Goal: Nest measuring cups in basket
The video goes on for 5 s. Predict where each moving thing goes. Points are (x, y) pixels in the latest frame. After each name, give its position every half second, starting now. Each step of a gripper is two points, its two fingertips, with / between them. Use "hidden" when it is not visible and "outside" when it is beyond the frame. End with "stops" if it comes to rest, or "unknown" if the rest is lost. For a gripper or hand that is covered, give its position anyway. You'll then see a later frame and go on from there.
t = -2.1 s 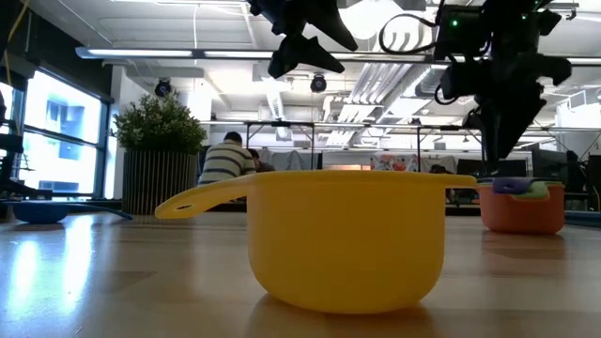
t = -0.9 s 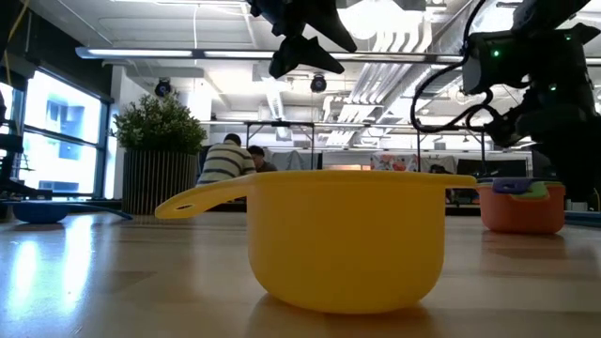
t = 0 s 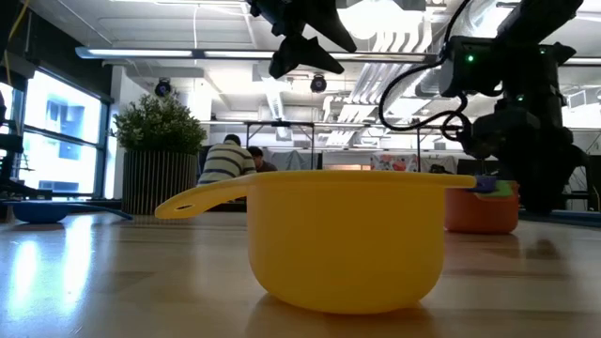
orange measuring cup: (479, 207) (456, 207) (431, 207) (423, 207) (423, 207) (419, 207) (415, 207) hidden hidden hidden hidden
green measuring cup: (482, 199) (461, 199) (436, 199) (428, 199) (428, 199) (425, 199) (421, 199) hidden hidden hidden hidden
purple measuring cup: (479, 193) (459, 193) (434, 193) (426, 193) (426, 193) (423, 193) (419, 193) hidden hidden hidden hidden
robot's left gripper: (342, 70)/(352, 52) (336, 73)/(346, 55) (339, 60)/(349, 37) (358, 114)/(370, 95) (383, 164)/(400, 147) (382, 183)/(402, 167) (358, 192)/(377, 177) (327, 188)/(344, 179) (325, 191)/(342, 183) (313, 181)/(329, 173) (294, 63)/(305, 44)
robot's right gripper: (532, 213)/(541, 216) (500, 199)/(510, 204) (472, 190)/(483, 197) (472, 187)/(483, 195) (477, 187)/(488, 195) (479, 185)/(491, 194) (465, 213)/(477, 219) (423, 212)/(435, 220) (414, 210)/(426, 219) (419, 204)/(431, 214) (365, 92)/(373, 110)

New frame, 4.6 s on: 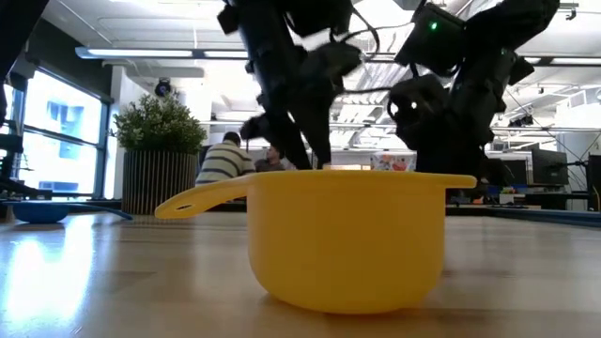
yellow measuring cup: (336, 235) (336, 235) (336, 235) (336, 235) (336, 235) (336, 235) (336, 235) (336, 235) (332, 208) (325, 165) (317, 121)
robot's left gripper: (309, 169)/(325, 160) (278, 41)/(288, 22) outside outside outside outside outside outside outside outside outside
robot's right gripper: (419, 196)/(430, 206) (349, 62)/(357, 81) outside outside outside outside outside (393, 86)/(415, 112) (404, 167)/(431, 184) (420, 213)/(433, 218) (401, 182)/(402, 182)

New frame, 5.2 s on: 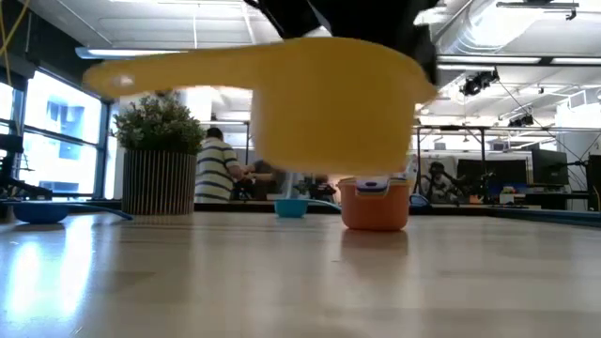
yellow measuring cup: (315, 103) (340, 73) (354, 83) (348, 85) (345, 84) (341, 84) (338, 86) (377, 90) (407, 104) (393, 131) (383, 151)
robot's right gripper: (361, 128)/(361, 128) (349, 88)/(349, 88) (343, 95)/(343, 95) (338, 100)/(338, 100) (336, 104)/(336, 104) (335, 102)/(335, 102) (336, 102)/(336, 102) (407, 121)/(407, 121) (390, 109)/(390, 109) (370, 134)/(370, 134) (356, 152)/(356, 152)

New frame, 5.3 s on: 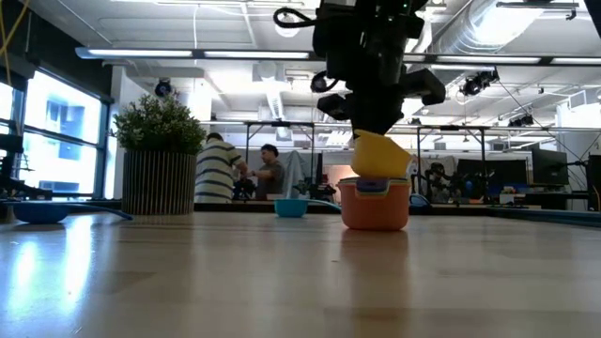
yellow measuring cup: (380, 157) (379, 167) (379, 179) (379, 191) stops
robot's left gripper: outside outside outside outside outside outside outside outside (211, 6)/outside (245, 7)/outside (283, 40)/(293, 29)
robot's right gripper: (362, 158)/(362, 158) (361, 166)/(361, 166) (366, 165)/(357, 165) (382, 126)/(372, 131) (412, 138)/(405, 147) (403, 161)/(399, 167) (402, 191)/(400, 193) (413, 164)/(410, 168) (386, 97)/(386, 100) (393, 74)/(396, 76) (396, 79)/(399, 80)

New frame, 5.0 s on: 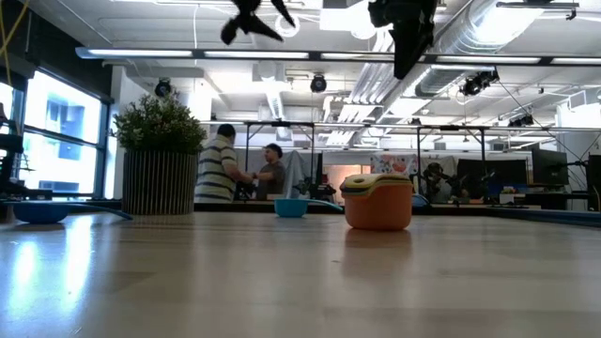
teal measuring cup: (295, 207) (295, 207) (295, 207) (295, 207) (295, 207) (295, 207) (294, 206) (302, 186) (322, 148) (348, 110) (372, 105)
robot's left gripper: (283, 40)/(293, 29) (304, 107)/(315, 100) (308, 140)/(316, 137) (293, 169)/(298, 169) (290, 190)/(295, 191) (287, 203)/(291, 205) (289, 206)/(290, 206) (291, 192)/(291, 192) (309, 140)/(309, 140) (328, 115)/(327, 115) (352, 116)/(351, 116)
robot's right gripper: (396, 79)/(399, 80) (397, 79)/(399, 81) (396, 79)/(399, 81) (393, 78)/(396, 80) (389, 77)/(392, 79) (389, 77)/(392, 79) (389, 77)/(392, 79) (388, 77)/(391, 79) (383, 62)/(390, 65) (379, 48)/(388, 52) (376, 44)/(385, 48)

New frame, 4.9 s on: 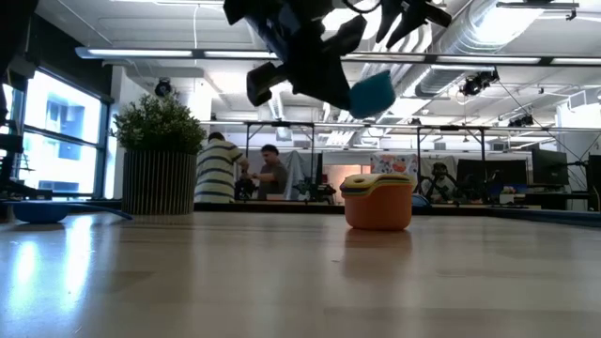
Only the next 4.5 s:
teal measuring cup: (371, 95) (374, 147) (375, 154) (376, 161) (377, 167) (377, 172) (376, 177) (376, 182) stops
robot's left gripper: (351, 106)/(351, 107) (353, 153)/(352, 154) (354, 166)/(354, 166) (358, 164)/(354, 166) (358, 164)/(354, 166) (358, 164)/(355, 166) (360, 163)/(354, 167) (355, 164)/(345, 171) (316, 156)/(311, 159) (235, 129)/(234, 129)

